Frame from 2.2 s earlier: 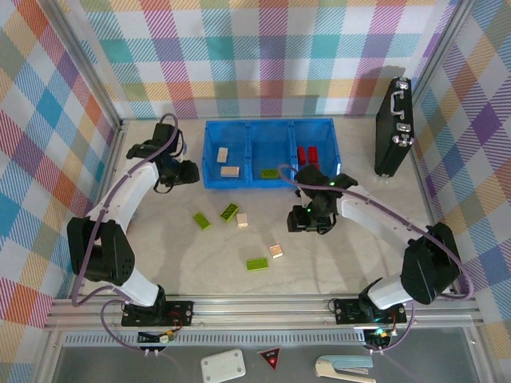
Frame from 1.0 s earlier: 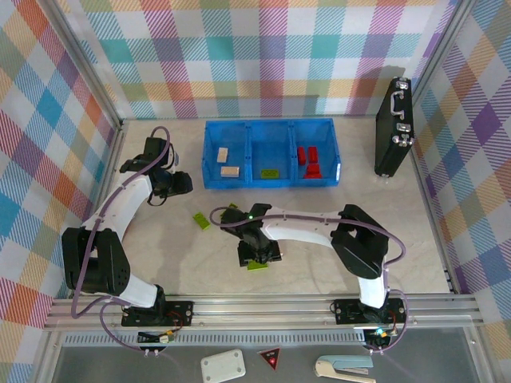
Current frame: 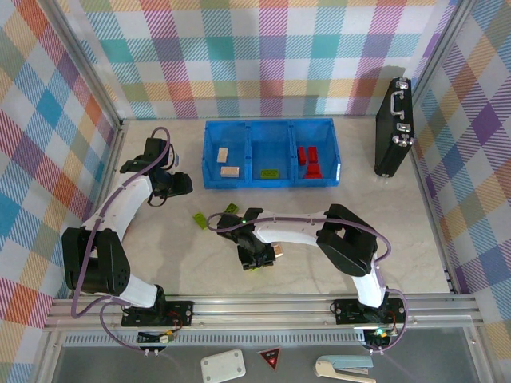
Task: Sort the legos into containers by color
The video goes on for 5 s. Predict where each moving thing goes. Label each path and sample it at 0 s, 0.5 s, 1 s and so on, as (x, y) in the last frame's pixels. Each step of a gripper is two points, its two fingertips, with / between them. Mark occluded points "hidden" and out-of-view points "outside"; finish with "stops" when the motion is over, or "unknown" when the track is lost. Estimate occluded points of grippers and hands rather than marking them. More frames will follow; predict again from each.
green lego brick: (257, 265) (255, 260) (259, 239) (270, 193) (275, 163) (269, 160) (265, 164) stops
robot's left gripper: (174, 191)/(186, 188) (174, 191)/(186, 188) (174, 190)/(186, 188) (175, 187)/(185, 185) (176, 187)/(186, 185) (176, 187)/(186, 185) (177, 188)/(187, 186) (178, 188)/(187, 186) (179, 193)/(190, 191) (193, 195)/(205, 194) (203, 198)/(216, 198)
robot's right gripper: (252, 267)/(264, 265) (254, 264)/(260, 263) (250, 251)/(255, 250) (262, 200)/(267, 200) (267, 162)/(272, 162) (266, 162)/(270, 162) (261, 161)/(268, 162) (268, 159)/(277, 159) (275, 151)/(285, 151) (286, 165)/(297, 165) (292, 176)/(304, 176)

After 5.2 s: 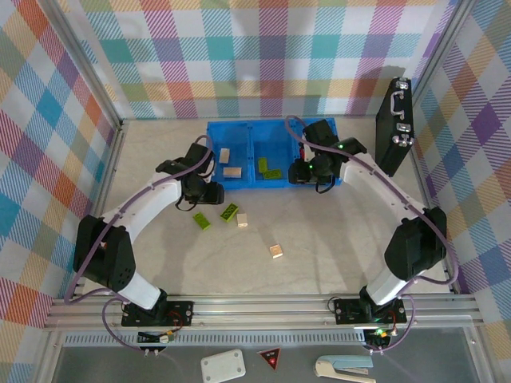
green lego brick: (229, 212) (229, 212) (229, 212) (229, 212) (229, 212) (228, 212) (230, 207) (238, 199) hidden hidden hidden
robot's left gripper: (205, 199)/(219, 199) (210, 200)/(225, 200) (216, 204)/(233, 205) (222, 209)/(237, 212) (223, 212)/(235, 214) (224, 212)/(233, 214) (225, 207)/(234, 208) (241, 194)/(249, 194) (266, 169)/(273, 167) (270, 151)/(278, 150) (270, 153)/(278, 152)
robot's right gripper: (294, 179)/(306, 179) (295, 178)/(307, 179) (297, 184)/(309, 185) (299, 188)/(311, 188) (299, 189)/(312, 190) (301, 189)/(313, 190) (303, 188)/(316, 189) (313, 195)/(326, 196) (322, 207)/(335, 208) (326, 209)/(340, 210) (327, 210)/(341, 211)

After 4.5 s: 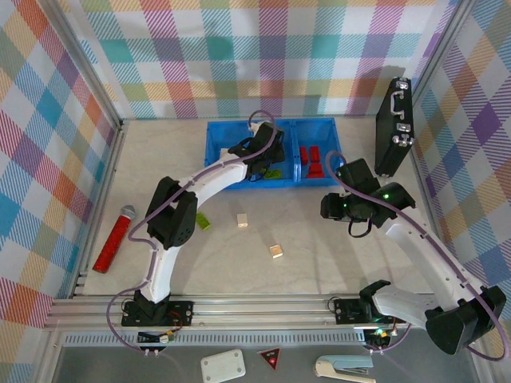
robot's left gripper: (270, 151)/(278, 150) (270, 153)/(278, 152) (270, 159)/(278, 158) (268, 159)/(278, 158) (265, 154)/(276, 153) (252, 175)/(263, 175) (245, 200)/(258, 201) (236, 215)/(250, 215) (235, 218)/(248, 218) stops
robot's right gripper: (326, 209)/(340, 210) (327, 210)/(341, 211) (326, 210)/(340, 211) (325, 210)/(339, 211) (324, 209)/(337, 210) (321, 207)/(335, 208) (320, 208)/(333, 209) (319, 208)/(332, 210) stops

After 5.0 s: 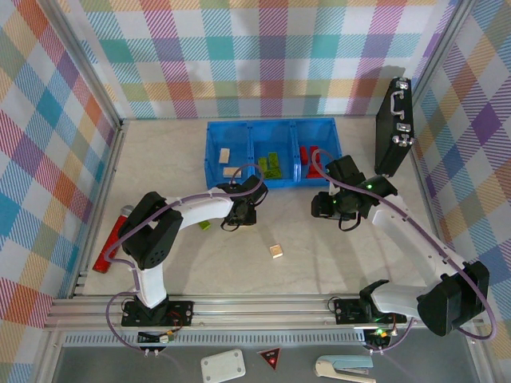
small beige lego brick: (242, 220) hidden hidden hidden hidden hidden (235, 163) stops
robot's left gripper: (237, 219)/(246, 219) (236, 217)/(245, 217) (223, 192)/(232, 192) (218, 161)/(227, 160) (226, 151)/(234, 151) (230, 160)/(238, 159) (229, 160)/(239, 159) (228, 156)/(238, 155) (222, 161)/(232, 160) (229, 184)/(240, 184) (248, 203)/(260, 209)
robot's right gripper: (317, 210)/(330, 212) (316, 210)/(329, 212) (317, 211)/(330, 212) (320, 211)/(333, 213) (322, 213)/(335, 214) (322, 212)/(336, 214) (322, 213)/(336, 214) (321, 212)/(335, 214) (319, 212)/(334, 212) (318, 217)/(332, 217) (324, 216)/(339, 216)

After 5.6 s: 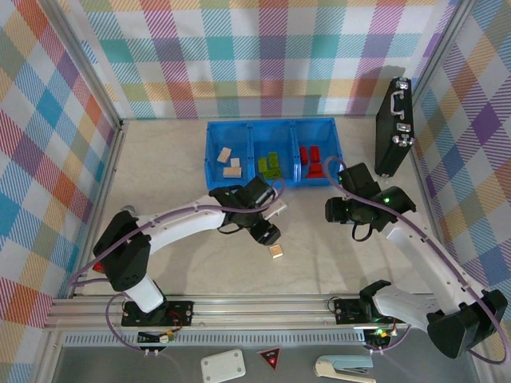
robot's left gripper: (263, 223)/(274, 236) (273, 239)/(282, 254) (272, 246)/(279, 258) (272, 247)/(277, 255) (269, 235)/(273, 242) (246, 210)/(254, 214) (235, 193)/(244, 194) (227, 161)/(236, 161) (228, 148)/(236, 148) stops

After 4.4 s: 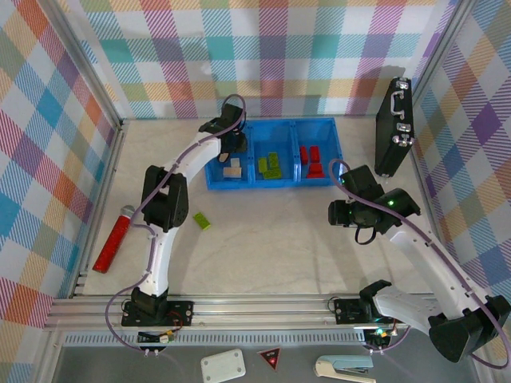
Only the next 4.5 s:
robot's left gripper: (231, 145)/(239, 144) (232, 147)/(240, 147) (231, 148)/(241, 148) (228, 147)/(238, 146) (215, 144)/(227, 144) (180, 153)/(194, 151) (157, 167)/(173, 163) (152, 168)/(167, 164) stops
robot's right gripper: (335, 215)/(351, 215) (333, 215)/(350, 216) (333, 215)/(350, 216) (332, 215)/(348, 216) (310, 210)/(324, 210) (275, 217)/(290, 214) (237, 221)/(251, 214) (216, 226)/(231, 218) (198, 228)/(212, 219) (200, 227)/(212, 219)

